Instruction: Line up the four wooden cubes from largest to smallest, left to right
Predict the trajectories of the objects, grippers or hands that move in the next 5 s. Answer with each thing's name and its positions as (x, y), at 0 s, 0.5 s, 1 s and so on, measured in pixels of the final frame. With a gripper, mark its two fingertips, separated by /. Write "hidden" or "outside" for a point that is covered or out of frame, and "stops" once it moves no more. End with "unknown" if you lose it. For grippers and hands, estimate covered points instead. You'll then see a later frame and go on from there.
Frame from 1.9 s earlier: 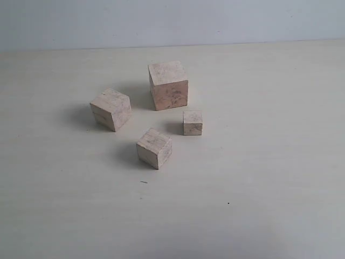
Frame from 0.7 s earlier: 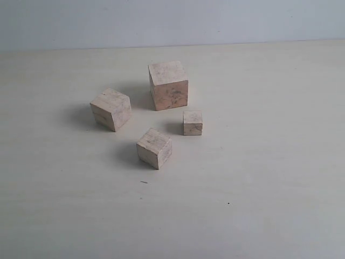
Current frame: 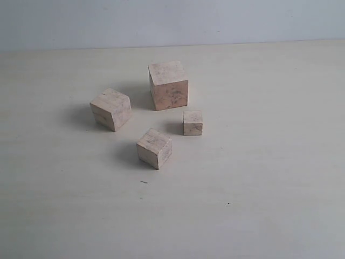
largest wooden cube: (168, 86) (168, 86) (168, 86) (168, 86) (168, 86) (168, 86) (168, 86) (168, 84) (151, 70) (66, 63) (33, 115)
robot's right gripper: outside outside (185, 18)/(185, 18) (144, 58)/(182, 37) (141, 79)/(187, 65) (142, 65)/(186, 54) (149, 83)/(189, 71) (152, 85)/(184, 77) (139, 59)/(173, 48) (48, 57)/(80, 38) (23, 127)/(43, 90)

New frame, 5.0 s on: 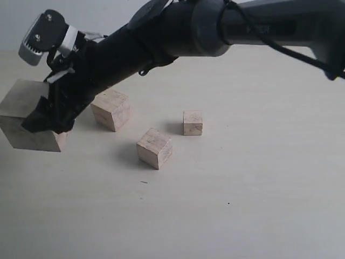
largest wooden cube: (33, 115) (58, 139) (93, 112) (96, 115) (98, 125) stops
second-largest wooden cube: (111, 110) (111, 110) (117, 100) hidden hidden hidden hidden hidden (121, 96) stops
robot's right gripper: (23, 127)/(43, 90) (54, 152)/(62, 115) (89, 123)/(99, 92) (94, 128)/(100, 95) (97, 137)/(101, 105) (96, 137)/(101, 105) (90, 128)/(97, 87) (93, 49)/(125, 18) (120, 53)/(140, 27) (117, 82)/(129, 55) (130, 76)/(142, 51)

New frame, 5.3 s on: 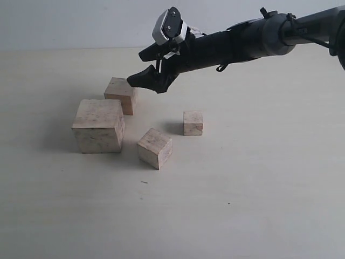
second-largest wooden cube: (121, 96) (121, 96) (121, 96) (123, 96) (141, 98) (155, 122) (150, 129) (140, 127) (137, 129) (138, 131) (138, 132)
third-largest wooden cube: (154, 148) (154, 148) (154, 148) (154, 148) (154, 148) (158, 165) (161, 176) stops
robot's right gripper: (129, 82)/(140, 59) (126, 93)/(137, 71) (121, 98)/(133, 74) (124, 103)/(133, 84) (143, 85)/(151, 64) (163, 135)/(161, 116) (153, 124)/(154, 104) (146, 136)/(147, 117) (145, 138)/(147, 119) (147, 146)/(149, 125) (141, 121)/(144, 99)

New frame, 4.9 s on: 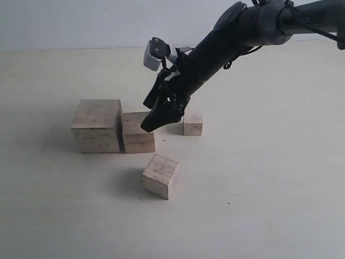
robot's right gripper: (143, 129)/(146, 107) (161, 116)/(168, 103) (159, 136)/(166, 122) (154, 133)/(162, 120) (151, 129)/(160, 115) (156, 113)/(167, 100) (166, 70)/(166, 70) (169, 111)/(169, 111) (157, 162)/(174, 135) (154, 182)/(173, 147) (152, 194)/(175, 153)

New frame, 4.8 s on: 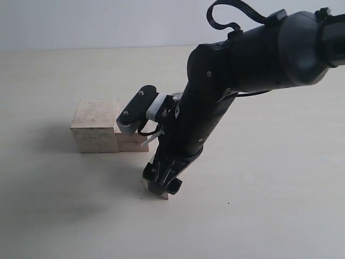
third-largest wooden cube: (161, 176) (160, 169) (174, 138) (175, 126) (173, 120) (171, 124) (169, 129) (167, 129) (164, 129) (163, 130) (162, 131)
robot's right gripper: (153, 193)/(176, 152) (158, 192)/(172, 166) (184, 148)/(194, 123) (184, 142)/(187, 117) (177, 133)/(183, 109) (172, 137)/(175, 113) (172, 147)/(175, 124) (170, 143)/(173, 120) (166, 144)/(169, 121) (166, 144)/(169, 122) (164, 146)/(170, 117)

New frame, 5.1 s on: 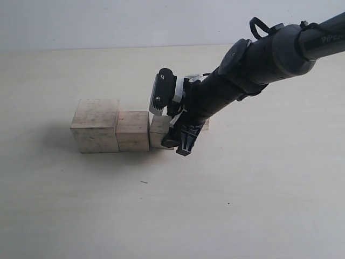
robot's right gripper: (164, 146)/(170, 117) (158, 128)/(168, 100) (182, 116)/(184, 114) (186, 138)/(187, 138) (185, 130)/(185, 130) (184, 128)/(184, 128) (182, 128)/(182, 128) (181, 128)/(182, 128) (176, 128)/(176, 128) (177, 136)/(177, 135) (181, 121)/(181, 121)

